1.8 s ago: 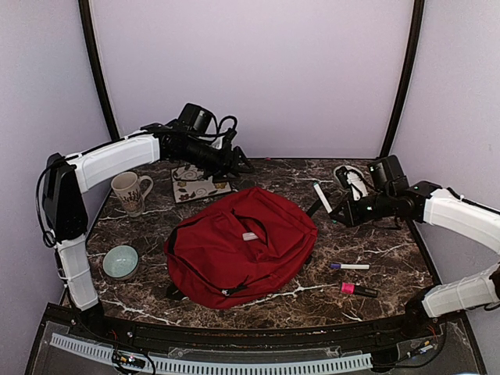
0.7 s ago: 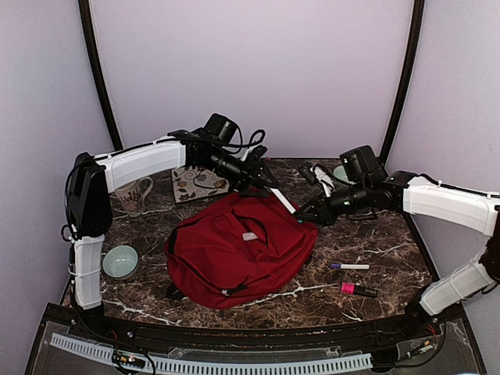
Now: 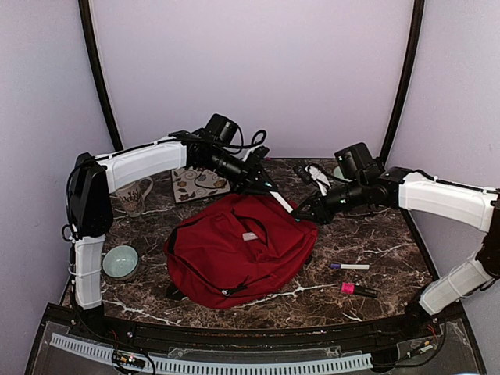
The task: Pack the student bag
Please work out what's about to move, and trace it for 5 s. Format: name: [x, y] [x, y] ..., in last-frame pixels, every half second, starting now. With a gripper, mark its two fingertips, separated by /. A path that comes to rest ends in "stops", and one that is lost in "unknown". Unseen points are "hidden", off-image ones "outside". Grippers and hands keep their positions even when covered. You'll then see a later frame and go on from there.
white marker with teal cap: [283, 202] [266, 206] [249, 217] [231, 231] [238, 229] [244, 236] [250, 237] [259, 234] [264, 232] stops
robot's left gripper: [274, 193]/[276, 191] [265, 196]/[268, 194] [227, 205]/[231, 204] [219, 225]/[223, 222] [226, 222]/[230, 219] [231, 232]/[233, 228] [243, 237]/[245, 233] [255, 233]/[256, 228] [256, 243]/[263, 226] [237, 225]/[243, 213] [241, 238]/[241, 237]
robot's right gripper: [293, 215]/[294, 214] [289, 209]/[300, 204] [281, 217]/[294, 213] [274, 223]/[285, 220] [262, 236]/[270, 234] [262, 235]/[263, 235] [261, 231]/[261, 231] [261, 226]/[262, 226] stops

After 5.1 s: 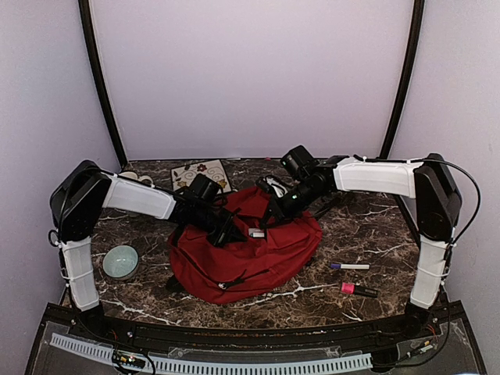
black highlighter with pink cap: [359, 291] [359, 291] [359, 291] [359, 291] [359, 291] [359, 291] [359, 291] [359, 291] [359, 291] [359, 291] [348, 301]
robot's left gripper: [246, 240]/[246, 240] [258, 233]/[258, 232] [256, 229]/[261, 221] [231, 218]/[239, 207] [211, 225]/[219, 215] [205, 206]/[217, 197] [220, 181]/[233, 175] [231, 180]/[243, 175] stops
robot's right gripper: [261, 227]/[261, 227] [261, 227]/[261, 227] [262, 229]/[263, 229] [265, 230]/[266, 230] [272, 234]/[278, 234] [299, 214]/[311, 213] [335, 233]/[348, 231] [335, 263]/[352, 260] [330, 267]/[347, 260] [334, 269]/[344, 265] [338, 265]/[343, 264]

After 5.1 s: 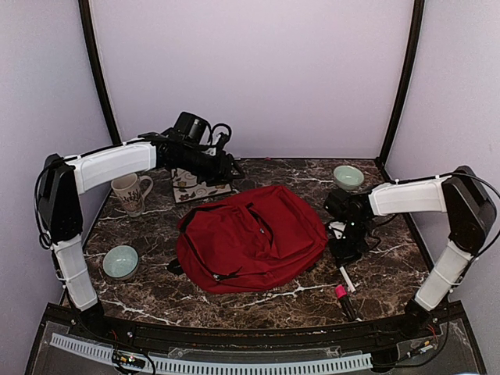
white marker with purple cap: [346, 276] [346, 276] [346, 277] [344, 254] [334, 210] [328, 174] [333, 157] [329, 151] [326, 150] stops
robot's left gripper: [233, 181]/[244, 177] [234, 181]/[245, 176] [235, 181]/[245, 176] [234, 181]/[245, 176] [238, 171]/[249, 165] [257, 154]/[265, 145] [289, 164]/[296, 149] [303, 172]/[306, 152] [312, 166]/[312, 150] [310, 165]/[310, 155] [309, 158]/[308, 153]
robot's right gripper: [338, 265]/[343, 264] [338, 267]/[345, 266] [340, 266]/[343, 266] [340, 248]/[342, 247] [333, 194]/[336, 195] [330, 156]/[332, 157] [341, 147]/[342, 149] [338, 141]/[338, 143] [334, 141]/[334, 144] stops

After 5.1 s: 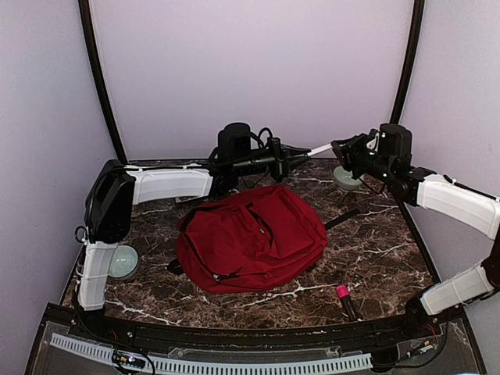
white marker with purple cap: [322, 149] [310, 157] [251, 162] [230, 211] [231, 224] [242, 224] [244, 227] [248, 225] [257, 213] hidden hidden
robot's left gripper: [308, 157]/[308, 152] [302, 160]/[301, 156] [238, 170]/[239, 165] [209, 216]/[211, 211] [215, 227]/[217, 223] [227, 225]/[229, 222] [228, 226]/[231, 223] [234, 227]/[236, 224] [262, 219]/[264, 216] [273, 222]/[275, 219] [270, 225]/[278, 213]
robot's right gripper: [332, 143]/[333, 149] [331, 146]/[334, 158] [337, 146]/[341, 156] [335, 165]/[341, 173] [309, 180]/[315, 186] [269, 220]/[278, 221] [267, 234]/[273, 233] [268, 226]/[268, 226] [266, 220]/[266, 220] [269, 222]/[269, 222] [273, 209]/[281, 209]

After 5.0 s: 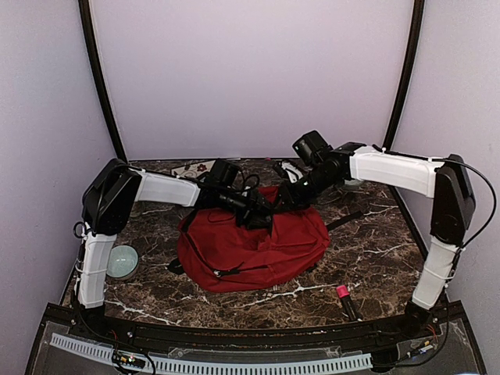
black highlighter with pink cap: [347, 302] [347, 302] [347, 302] [347, 302] [347, 302] [350, 303] [338, 286] [331, 241] [329, 178] [323, 183] [318, 184]
robot's left gripper: [270, 225]/[278, 213] [256, 219]/[267, 202] [234, 210]/[248, 193] [227, 193]/[242, 179] [211, 167]/[227, 154] [209, 169]/[225, 156] [212, 169]/[227, 157] [216, 157]/[231, 145] [217, 147]/[231, 137] [259, 165]/[274, 156] [299, 195]/[314, 188]
robot's right gripper: [273, 210]/[280, 210] [293, 199]/[304, 198] [326, 223]/[339, 221] [335, 274]/[350, 272] [341, 296]/[356, 292] [344, 304]/[353, 301] [333, 285]/[340, 282] [327, 238]/[334, 237] [323, 168]/[330, 171] [321, 177]/[327, 184] [317, 180]/[321, 189]

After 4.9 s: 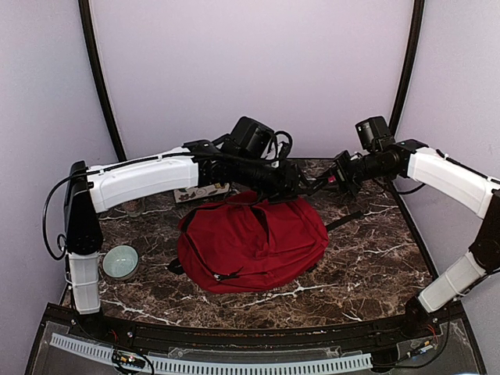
black highlighter with pink cap: [319, 185] [315, 175] [311, 164] [307, 159] [306, 159] [262, 166] [229, 184] [217, 202] [227, 218] [245, 229] hidden
robot's left gripper: [297, 197]/[311, 190] [295, 177]/[309, 172] [293, 165]/[304, 162] [297, 158]/[303, 157] [296, 159]/[299, 158] [254, 166]/[258, 165] [213, 187]/[217, 186] [207, 202]/[211, 200] [215, 222]/[219, 220] [240, 230]/[243, 227] [261, 225]/[263, 222]
robot's right gripper: [318, 179]/[322, 187] [316, 165]/[318, 174] [313, 156]/[314, 165] [308, 155]/[308, 165] [307, 153]/[308, 165] [309, 147]/[317, 184] [326, 136]/[336, 168] [352, 158]/[361, 188] [352, 167]/[361, 196] [360, 164]/[369, 192] [365, 171]/[375, 199]

